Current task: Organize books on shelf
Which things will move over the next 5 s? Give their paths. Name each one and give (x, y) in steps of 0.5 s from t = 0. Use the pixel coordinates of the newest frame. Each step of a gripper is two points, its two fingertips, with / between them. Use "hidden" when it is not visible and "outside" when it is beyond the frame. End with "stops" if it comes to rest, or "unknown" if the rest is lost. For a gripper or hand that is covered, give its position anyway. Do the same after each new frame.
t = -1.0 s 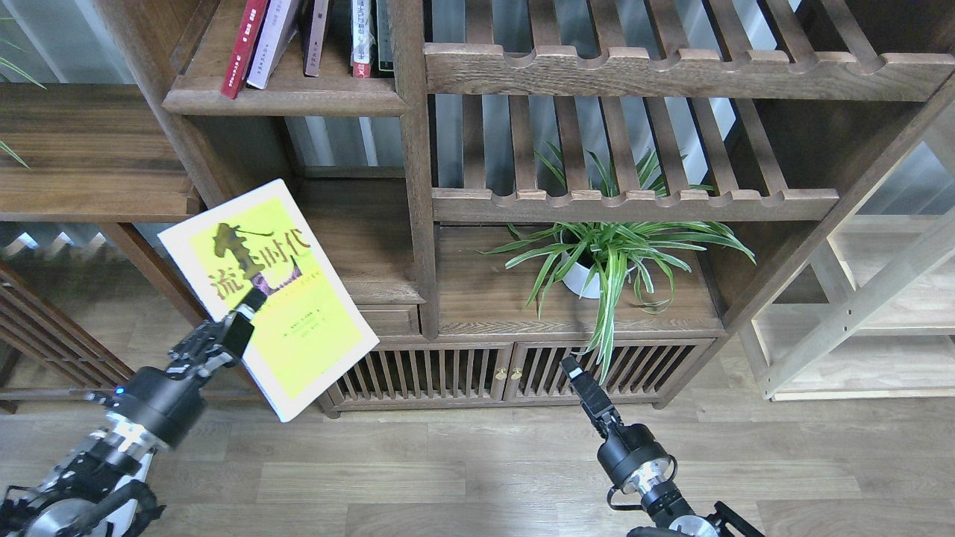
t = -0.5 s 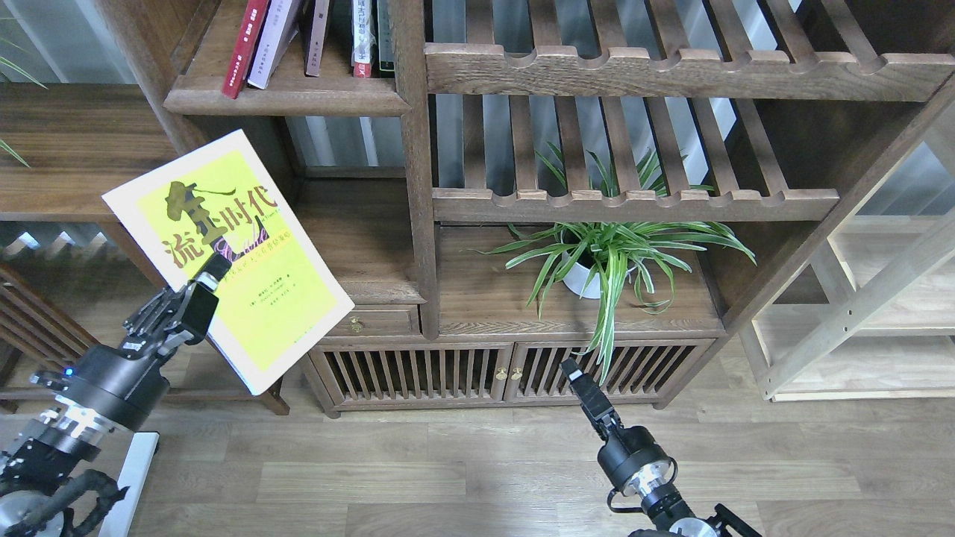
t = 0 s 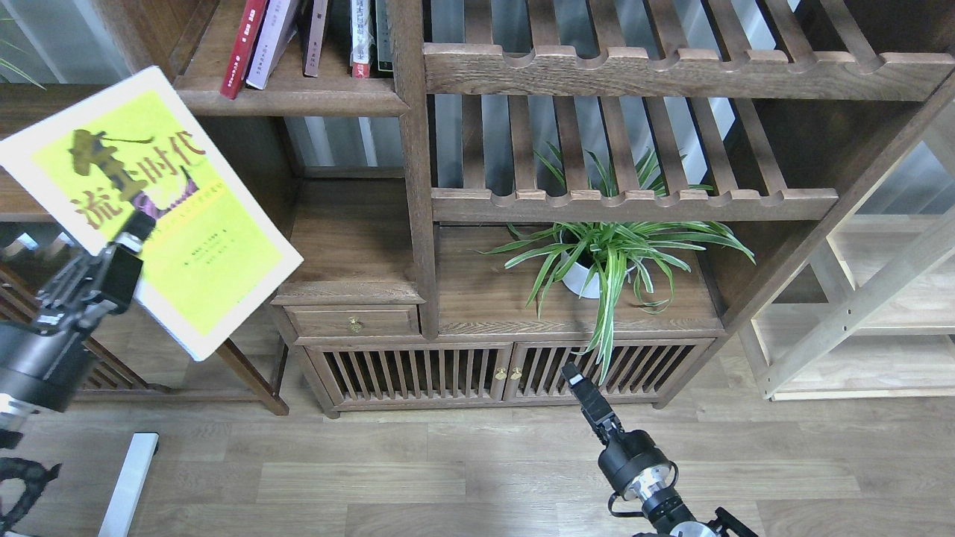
yellow-green book with white border: (161, 206) (120, 166) (118, 109) (119, 60) (118, 27) (105, 10) (91, 0) (93, 0) (133, 0) (160, 0) (181, 0)
robot's left gripper: (152, 215)/(152, 215) (109, 173)/(109, 173) (112, 106)/(112, 106) (100, 45)/(100, 45) (94, 3)/(94, 3) outside outside outside outside outside outside

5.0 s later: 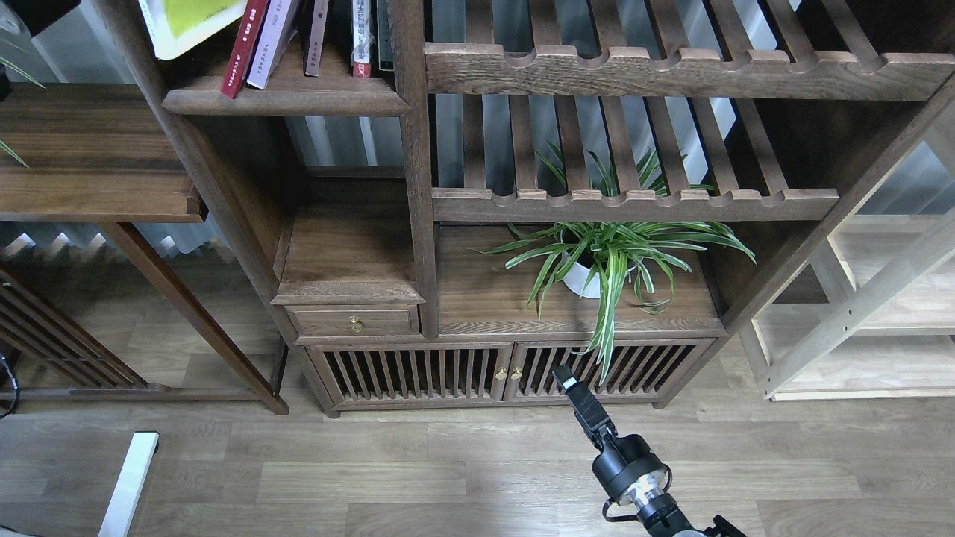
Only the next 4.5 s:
yellow-green book with white border: (182, 0) (202, 0) (219, 0) (229, 0) (227, 0) (223, 14) (221, 25) stops
robot's left gripper: outside outside outside outside outside outside outside outside outside (181, 129)/(213, 155)
robot's right gripper: (595, 367)/(546, 399) (599, 374)/(550, 406) (602, 383)/(553, 415) (604, 395)/(555, 426) (605, 400)/(556, 431) (605, 400)/(556, 431) (604, 400)/(555, 431) (608, 392)/(558, 422) (587, 360)/(536, 392) (567, 291)/(513, 325)

